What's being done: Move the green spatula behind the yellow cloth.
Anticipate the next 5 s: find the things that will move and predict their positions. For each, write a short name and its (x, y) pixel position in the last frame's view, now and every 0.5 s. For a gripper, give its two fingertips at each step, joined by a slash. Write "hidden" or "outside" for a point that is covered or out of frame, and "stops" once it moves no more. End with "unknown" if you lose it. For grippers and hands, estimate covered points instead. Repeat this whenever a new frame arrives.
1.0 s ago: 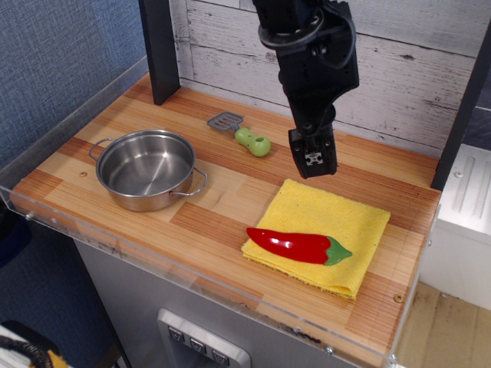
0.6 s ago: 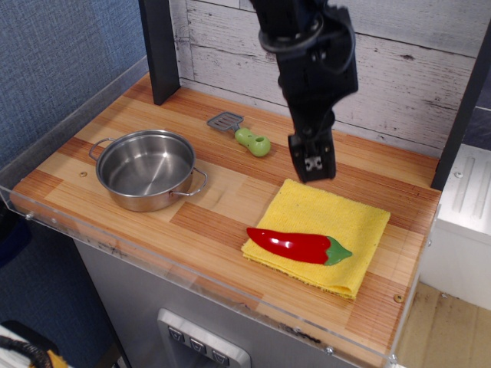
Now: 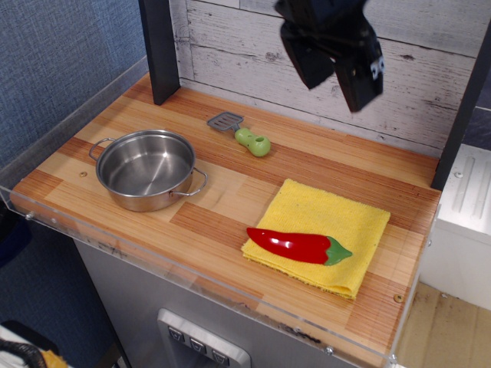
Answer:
green-handled spatula: (241, 134) (241, 134) (241, 134) (241, 134) (241, 134) (245, 128) (242, 127) (257, 122) (283, 87) (319, 109) (356, 159)
black robot gripper: (311, 87)/(355, 110) (281, 71)/(340, 66) (255, 103)/(313, 79) (254, 127)/(302, 102) (228, 155)/(271, 131) (226, 164)/(264, 144) (234, 158)/(259, 146) (249, 156)/(276, 146) (272, 123)/(302, 113) (300, 144)/(333, 140) (328, 189)/(360, 190)

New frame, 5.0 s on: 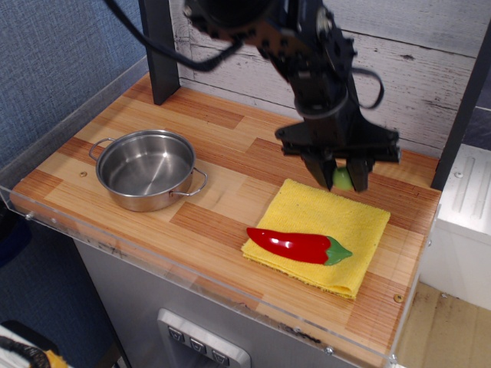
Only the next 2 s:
green-handled spatula: (356, 159) (379, 168) (389, 174) stops
black robot gripper: (328, 189)/(360, 190) (344, 195)/(374, 198) (343, 193)/(391, 202) (335, 177)/(386, 186) (338, 118)/(392, 128)

